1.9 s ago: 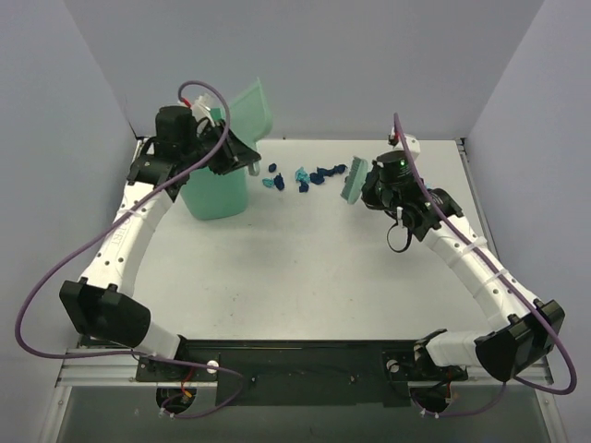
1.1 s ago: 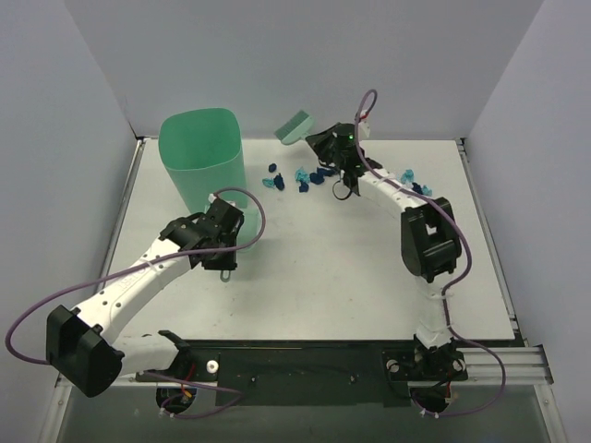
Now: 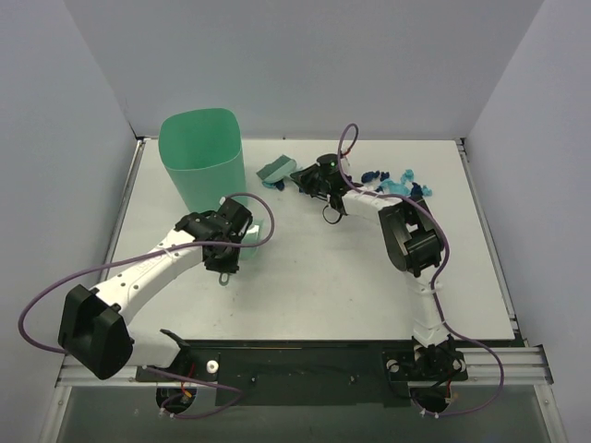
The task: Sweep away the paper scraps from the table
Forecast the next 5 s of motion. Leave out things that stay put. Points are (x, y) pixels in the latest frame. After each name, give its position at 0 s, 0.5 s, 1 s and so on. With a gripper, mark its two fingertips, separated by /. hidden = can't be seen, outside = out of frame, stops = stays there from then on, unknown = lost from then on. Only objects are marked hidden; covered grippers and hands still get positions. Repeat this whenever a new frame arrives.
green dustpan: (242, 242) (244, 245) (267, 260) (295, 268) (302, 266) (302, 267) (301, 268) (300, 267) (298, 264) (300, 248) (299, 238)
green hand brush: (281, 172) (294, 191) (317, 215) (338, 219) (339, 205) (338, 211) (336, 216) stops
small light blue paper scrap: (269, 185) (282, 205) hidden (313, 240) (313, 240) (313, 239) (313, 239) (313, 239) (313, 239) hidden hidden
dark blue paper scrap: (280, 185) (296, 202) (320, 227) (329, 236) stops
robot's left gripper: (222, 270)/(230, 272) (223, 270)/(231, 271) (240, 279)/(248, 282) (267, 291)/(274, 294) (272, 279)/(289, 287) (268, 278)/(291, 286) (269, 280)/(290, 287) (272, 284)/(287, 290) (278, 285)/(284, 288) (286, 272)/(293, 274) (288, 258)/(296, 259)
robot's right gripper: (292, 177)/(293, 179) (307, 196)/(308, 198) (329, 223)/(330, 225) (348, 229)/(350, 231) (351, 212)/(353, 214) (349, 217)/(352, 219) (349, 223)/(351, 224) (347, 222)/(350, 223) (347, 220)/(349, 222) (348, 223)/(350, 225) (349, 227)/(351, 230)

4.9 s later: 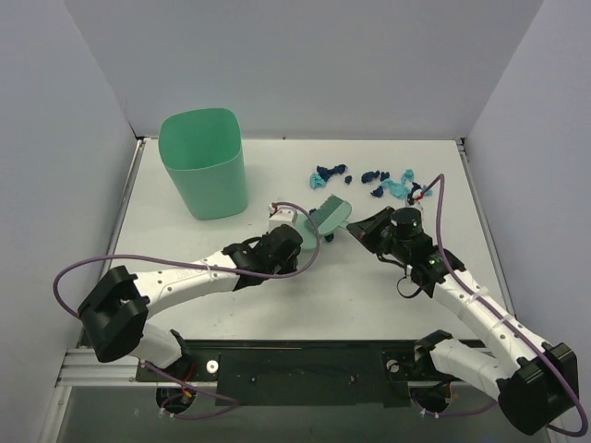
green dustpan: (299, 237) (299, 242) (299, 247) (301, 261) (301, 270) (308, 262) (310, 257) (312, 255) (313, 244) (304, 189) (261, 125)
green hand brush: (334, 216) (342, 223) (349, 229) (359, 208) (353, 199) (332, 206) (324, 224) (322, 227) (345, 202) (375, 205) (380, 214)
small light blue paper scrap: hidden hidden hidden (317, 239) (317, 240) (317, 240) (314, 251) (314, 257) (315, 249) (300, 199) (257, 140)
dark blue paper scrap: (329, 236) (328, 233) (328, 230) (329, 232) (328, 232) (326, 235) (324, 249) (325, 253) (326, 240) (312, 189) (265, 128)
robot's left gripper: (287, 260)/(295, 261) (290, 261)/(298, 262) (282, 266)/(290, 268) (277, 277)/(285, 280) (275, 287)/(283, 291) (281, 281)/(289, 284) (286, 275)/(293, 278) (289, 274)/(297, 277) (290, 266)/(298, 269) (289, 218)/(297, 219) (261, 156)/(269, 154)
robot's right gripper: (349, 226)/(350, 229) (358, 237)/(360, 239) (363, 242)/(365, 243) (370, 210)/(374, 211) (360, 198)/(363, 198) (343, 205)/(345, 203) (330, 227)/(333, 226) (333, 226)/(336, 224) (349, 207)/(352, 207) (389, 208)/(393, 209) (388, 222)/(391, 222)

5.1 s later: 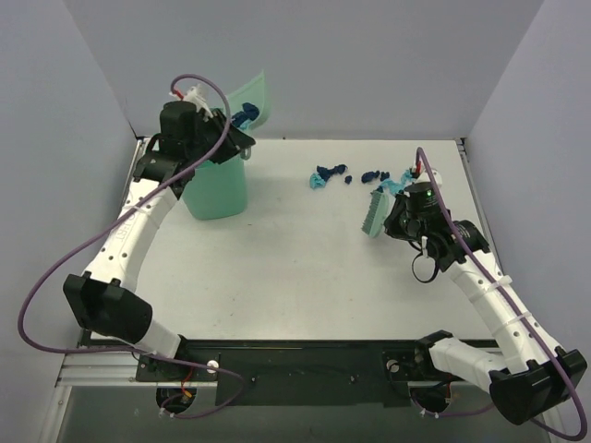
green dustpan: (247, 109) (224, 102) (210, 94) (213, 94) (267, 131) (266, 166) (263, 201) (269, 208) (277, 223) (286, 254) (298, 266)
green hand brush: (380, 215) (369, 220) (372, 220) (375, 212) (350, 158) (341, 165) (334, 174) (339, 206) (340, 202) (351, 183) (350, 186)
dark blue paper scrap: (249, 112) (212, 113) hidden hidden hidden hidden hidden hidden hidden hidden hidden
crumpled light blue paper scrap: (317, 181) (317, 181) (317, 181) (317, 181) (317, 181) (319, 186) (322, 191) (329, 223) (329, 239) stops
long dark blue paper scrap: (331, 171) (331, 171) (331, 171) (331, 171) (331, 171) (331, 177) (332, 184) hidden (328, 225) stops
robot's left gripper: (247, 145)/(253, 141) (229, 138)/(229, 131) (223, 125)/(219, 118) (225, 128)/(222, 121) (260, 164)/(265, 160) (249, 215)/(258, 215) (246, 230)/(254, 230) (249, 234)/(258, 235) (254, 247)/(263, 249) (259, 268)/(267, 272) (268, 280)/(275, 285)
robot's right gripper: (386, 222)/(389, 223) (377, 227)/(380, 228) (378, 227)/(382, 228) (379, 220)/(382, 221) (353, 164)/(356, 165) (330, 153)/(331, 155) (338, 182)/(339, 184) (344, 216)/(345, 219) (347, 216)/(348, 218) (362, 181)/(365, 182) (359, 186)/(362, 186)

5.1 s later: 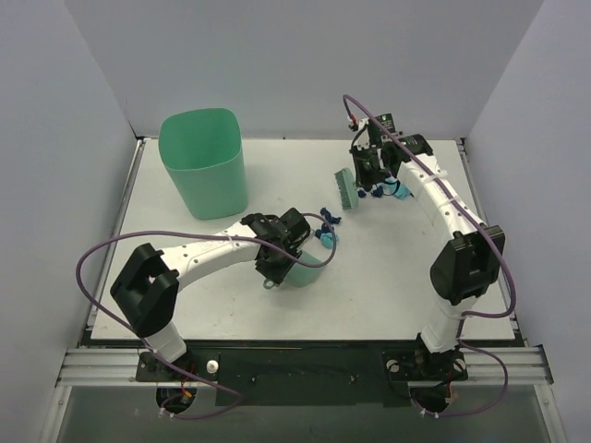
green dustpan: (299, 268) (311, 260) (315, 251) (314, 244) (315, 232) (312, 199) (300, 153) (259, 112) (220, 92) (199, 92) (207, 98)
green hand brush: (350, 187) (333, 208) (331, 222) (335, 218) (343, 206) (363, 202) (377, 205) (372, 205) (366, 208) (365, 207) (374, 201)
crumpled light blue paper scrap: (329, 240) (329, 242) (322, 252) (318, 249) (318, 239) (314, 207) (299, 162) (257, 121) (213, 115) (197, 161) hidden
long dark blue paper scrap: (328, 221) (323, 232) (315, 244) (315, 235) (317, 223) (309, 195) (291, 155) (248, 118) (207, 119) (200, 165) (199, 166)
robot's left gripper: (271, 279)/(278, 284) (284, 273)/(291, 278) (288, 267)/(295, 271) (292, 266)/(299, 269) (293, 256)/(300, 258) (299, 231)/(307, 233) (290, 182)/(298, 182) (256, 146)/(262, 142) (229, 132)/(230, 125) (216, 125)/(212, 118) (218, 132)/(215, 125)
robot's right gripper: (358, 185)/(361, 184) (342, 204)/(344, 203) (340, 217)/(342, 215) (345, 214)/(348, 213) (352, 203)/(355, 202) (387, 183)/(391, 182) (383, 205)/(386, 205) (378, 206)/(381, 206) (369, 210)/(373, 210) (369, 208)/(372, 208) (375, 201)/(378, 201)

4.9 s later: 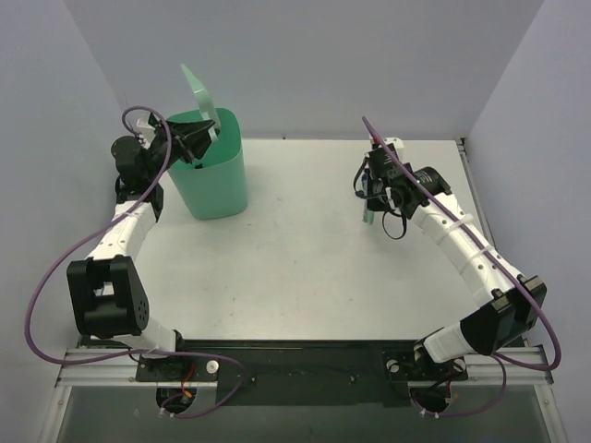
green dustpan: (201, 96) (244, 113) (311, 185) (306, 214) (301, 229) (303, 238) (312, 252) (314, 246) (312, 243) (311, 236) (311, 232)
green hand brush: (370, 203) (397, 185) (420, 166) (420, 176) (403, 185) (381, 194) (358, 208) (338, 216) (332, 222) (332, 222) (343, 215)
oval dark blue paper scrap: (369, 176) (369, 176) (369, 176) (369, 176) (366, 176) (361, 175) hidden hidden hidden hidden (357, 174)
dark blue paper scrap: hidden (378, 192) (378, 192) (378, 192) (372, 193) (357, 202) (341, 222) (329, 231) hidden hidden hidden
large light blue paper scrap: hidden hidden (398, 186) (398, 186) (387, 189) (365, 196) (339, 210) (326, 229) (323, 235) (313, 240) (309, 237)
dark blue paper scrap: hidden hidden (416, 190) (415, 191) (400, 193) (375, 202) (345, 217) hidden hidden hidden hidden
robot's left gripper: (217, 129)/(213, 122) (248, 151)/(251, 146) (296, 219)/(303, 219) (281, 251)/(289, 252) (279, 253)/(286, 255) (273, 265)/(281, 267) (282, 269)/(288, 273) (287, 261)/(294, 265) (284, 261)/(291, 265) (283, 256)/(290, 259) (281, 255)/(288, 258)
robot's right gripper: (373, 203)/(377, 203) (398, 187)/(402, 187) (439, 174)/(443, 174) (431, 168)/(434, 168) (389, 179)/(392, 178) (373, 191)/(376, 189) (357, 205)/(360, 204) (341, 214)/(343, 212) (336, 219)/(339, 218) (343, 219)/(346, 218) (355, 212)/(358, 211)

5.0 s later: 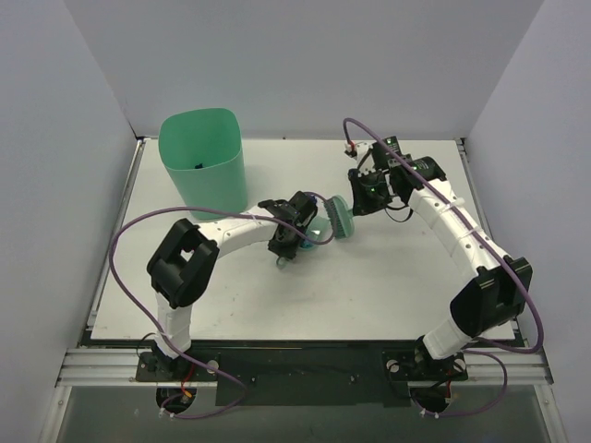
green dustpan: (311, 232) (312, 216) (306, 154) (284, 122) (251, 113) (218, 103) (206, 100) (222, 107) (255, 120) (272, 193) (272, 239)
green hand brush: (343, 215) (367, 200) (366, 211) (364, 216) (362, 216) (360, 216) (359, 214) (374, 185) (381, 158) (368, 159) (352, 172)
large light blue paper scrap: (309, 237) (310, 223) (302, 160) (278, 130) (244, 124) (210, 118) hidden hidden hidden hidden hidden
dark blue paper scrap: hidden hidden (300, 137) (279, 133) (243, 126) (208, 120) hidden hidden hidden hidden hidden
robot's left gripper: (281, 255)/(288, 258) (285, 243)/(293, 246) (295, 186)/(303, 186) (271, 155)/(278, 152) (245, 151)/(249, 146) (227, 138)/(227, 132) (219, 134)/(217, 127) (230, 144)/(231, 137) (252, 159)/(259, 156) (256, 227)/(265, 228) (250, 267)/(258, 269)
robot's right gripper: (355, 213)/(358, 212) (376, 202)/(379, 201) (373, 216)/(377, 216) (371, 217)/(375, 217) (369, 218)/(372, 218) (367, 218)/(370, 218) (366, 215)/(369, 215) (374, 190)/(377, 190) (387, 160)/(390, 159) (375, 154)/(377, 152) (350, 169)/(352, 167)

